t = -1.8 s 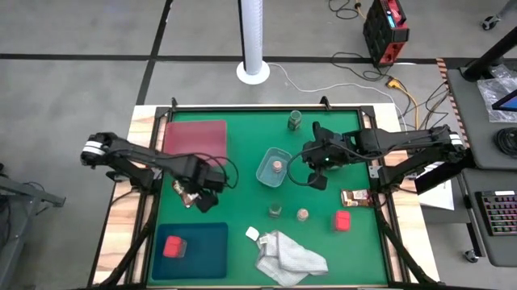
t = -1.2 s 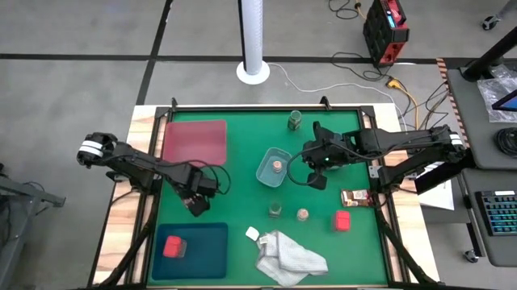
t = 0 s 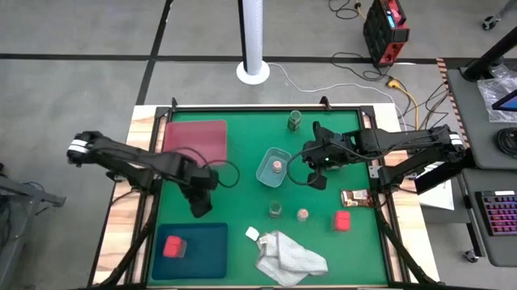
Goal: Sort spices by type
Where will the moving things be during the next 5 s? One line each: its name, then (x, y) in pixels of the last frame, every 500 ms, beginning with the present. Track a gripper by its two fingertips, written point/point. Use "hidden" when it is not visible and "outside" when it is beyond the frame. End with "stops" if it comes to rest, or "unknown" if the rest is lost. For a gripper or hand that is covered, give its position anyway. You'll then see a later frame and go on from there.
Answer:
brown spice packet: hidden (205, 127) (200, 135) (204, 134) (204, 136) (206, 140) stops
robot's left gripper: (200, 203)/(200, 203) (207, 135)/(207, 135) (203, 135)/(203, 135) (207, 132)/(207, 132) (207, 136)/(207, 136) (206, 136)/(207, 135) (206, 136)/(208, 135) (203, 134)/(205, 133) (193, 125)/(195, 124) (172, 93)/(175, 93) (160, 95)/(162, 95)
robot's right gripper: (303, 161)/(303, 161) (298, 157)/(298, 157) (297, 155)/(297, 154) (297, 151)/(297, 151) (297, 150)/(297, 150) (296, 150)/(296, 150) (296, 150)/(296, 150) (296, 150)/(296, 150) (296, 143)/(296, 143) (299, 114)/(299, 113) (288, 111)/(297, 106)

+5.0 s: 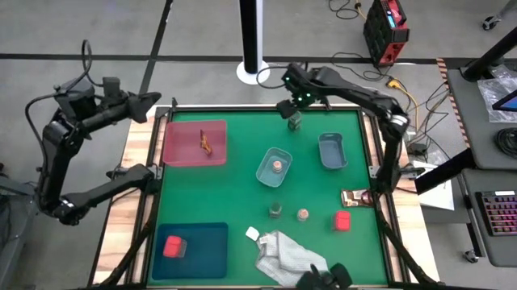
green spice jar: (295, 121) (295, 121) (295, 121) (295, 121) (295, 121) (297, 123) (310, 116) (330, 133) (334, 142) stops
robot's left gripper: (160, 95)/(162, 95) (163, 106)/(165, 107) (164, 106)/(166, 107) (164, 105)/(166, 106) (164, 105)/(166, 106) (162, 103)/(165, 104) (162, 101)/(164, 102) (160, 96)/(162, 97) (159, 92)/(162, 93) stops
robot's right gripper: (288, 111)/(297, 106) (287, 118)/(300, 112) (288, 116)/(299, 112) (288, 116)/(302, 110) (290, 120)/(299, 116) (291, 119)/(298, 116) (305, 108)/(314, 106) (332, 127)/(342, 128) (332, 138)/(342, 140) (326, 137)/(336, 139) (328, 141)/(338, 143)

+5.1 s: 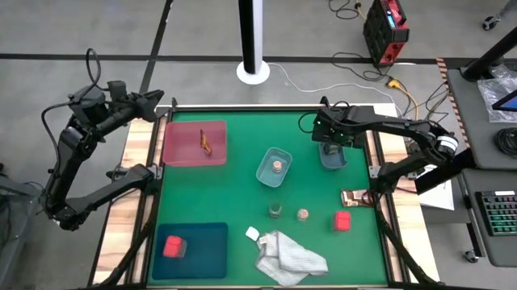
robot's left gripper: (162, 92)/(164, 92) (162, 92)/(164, 92) (162, 91)/(164, 91) (162, 91)/(165, 91) (163, 89)/(165, 90) (163, 89)/(165, 90) (163, 89)/(165, 89) (164, 93)/(166, 93) (182, 84)/(182, 84) (225, 108)/(226, 109) (225, 131)/(226, 133)
robot's right gripper: (328, 141)/(338, 142) (328, 139)/(340, 142) (332, 130)/(345, 132) (338, 153)/(342, 151) (338, 150)/(338, 150) (333, 146)/(333, 146) (330, 143)/(330, 143) (316, 141)/(316, 141) (311, 152)/(311, 152) (304, 162)/(305, 158) (286, 191)/(287, 177)

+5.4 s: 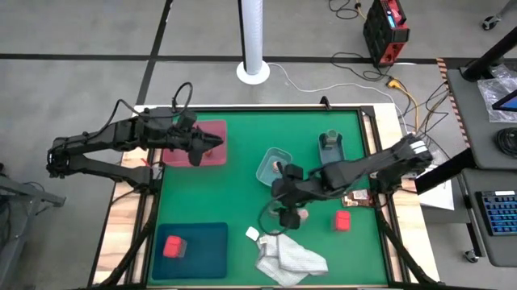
green spice jar: (275, 210) hidden hidden hidden hidden (328, 154) stops
robot's left gripper: (221, 139)/(222, 142) (219, 138)/(220, 141) (219, 138)/(221, 141) (221, 139)/(222, 142) (225, 138)/(226, 141) (233, 136)/(234, 139) (234, 134)/(235, 137) stops
robot's right gripper: (275, 210)/(277, 191) (273, 217)/(275, 198) (275, 215)/(276, 199) (277, 214)/(278, 204) (310, 181)/(309, 170) (335, 157)/(333, 147) (340, 160)/(339, 150) (335, 158)/(333, 149) stops

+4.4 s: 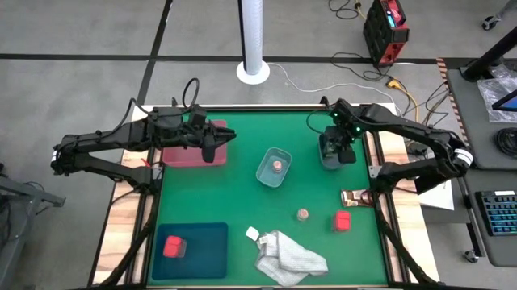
robot's right gripper: (333, 152)/(332, 143) (335, 156)/(334, 148) (334, 156)/(333, 148) (334, 157)/(332, 145) (335, 148)/(336, 137) (336, 141)/(340, 130) (329, 141)/(333, 138) (323, 151)/(323, 151) (329, 153)/(329, 153) (328, 159)/(328, 159) (331, 203)/(331, 203)

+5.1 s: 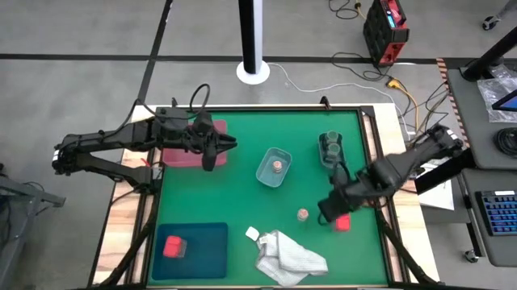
red-lidded square container: (342, 221) hidden (342, 221) (342, 221) hidden (320, 209) (298, 201) (276, 193) (256, 185) (246, 175) (244, 171)
robot's left gripper: (236, 141)/(237, 144) (236, 142)/(237, 146) (238, 143)/(238, 146) (239, 143)/(240, 147) (239, 144)/(240, 148) (242, 159)/(241, 165) (251, 175)/(252, 191) (255, 180)/(257, 196) (255, 185)/(257, 197) (242, 178)/(244, 190) (241, 168)/(241, 182)
robot's right gripper: (336, 212)/(336, 212) (357, 230)/(359, 230) (341, 223)/(358, 221) (334, 223)/(353, 222) (336, 225)/(346, 223) (309, 209)/(316, 201) (267, 189)/(267, 177) (263, 192)/(262, 179) (263, 195)/(262, 182) (275, 189)/(273, 165) (250, 186)/(247, 160)

